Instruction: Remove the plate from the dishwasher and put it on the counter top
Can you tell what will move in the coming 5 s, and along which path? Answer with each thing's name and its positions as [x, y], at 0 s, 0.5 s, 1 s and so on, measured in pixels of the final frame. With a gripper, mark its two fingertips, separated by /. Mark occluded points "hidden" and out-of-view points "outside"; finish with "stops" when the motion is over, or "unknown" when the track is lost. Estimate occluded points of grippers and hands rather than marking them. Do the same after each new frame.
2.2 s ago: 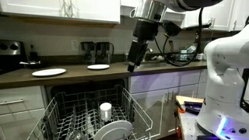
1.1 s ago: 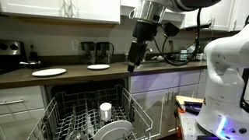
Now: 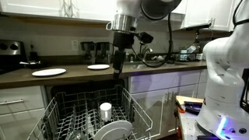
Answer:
gripper: [119, 73]/[116, 79] [117, 87]/[115, 96] [117, 98]/[116, 109] [117, 100]/[116, 112] [118, 104]/[119, 116] [116, 110]/[117, 123] [114, 114]/[115, 128] [110, 121]/[111, 129] [108, 127]/[108, 130] [109, 128]/[109, 131] [111, 127]/[111, 129]

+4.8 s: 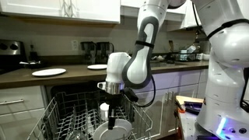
gripper: [110, 128]/[110, 130] [113, 126]/[113, 127] [116, 119]/[116, 121] [115, 111]/[115, 113] [115, 109]/[115, 115] [114, 109]/[115, 119] [115, 114]/[118, 122] [117, 118]/[120, 124] [118, 123]/[119, 127] [118, 125]/[118, 126] [117, 122]/[118, 123]

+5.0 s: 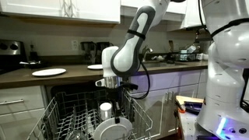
gripper: [117, 122]/[118, 123] [119, 116]/[120, 117] [118, 107]/[119, 108] [107, 101]/[109, 108] [106, 102]/[107, 112] [107, 104]/[109, 115] [108, 109]/[110, 120] [108, 116]/[110, 127] [112, 125]/[114, 133] [115, 129]/[116, 131] [115, 125]/[115, 127]

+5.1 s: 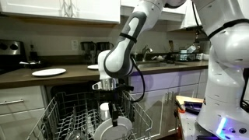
gripper: [115, 125]/[115, 126] [116, 122]/[117, 123] [117, 116]/[118, 117] [117, 111]/[118, 112] [115, 111]/[118, 114] [113, 111]/[117, 117] [113, 112]/[117, 118] [114, 116]/[119, 122] [114, 118]/[119, 124] [116, 123]/[119, 127] [117, 125]/[118, 126]

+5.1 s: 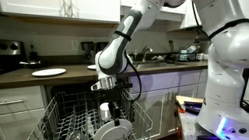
gripper: [117, 125]/[118, 126] [116, 120]/[117, 121] [116, 119]/[117, 119] [117, 116]/[118, 116] [117, 113]/[118, 113] [113, 113]/[116, 116] [110, 115]/[114, 122] [113, 121]/[116, 129] [114, 124]/[116, 134] [115, 130]/[116, 136] [115, 129]/[115, 131]

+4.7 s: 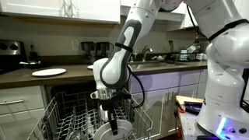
white plate: [112, 134] [113, 131] [114, 127] [115, 123] [115, 119] [115, 115] [113, 112] [111, 109] [109, 105] [107, 105] [101, 103]
gripper: [115, 131]/[116, 135] [115, 128]/[115, 129] [116, 124]/[116, 125] [117, 120]/[117, 121] [118, 117]/[118, 118] [116, 111]/[117, 112] [115, 107]/[116, 108] [113, 103]/[113, 104] [111, 101]/[111, 102] [111, 102]/[111, 103] [105, 100]/[105, 101]

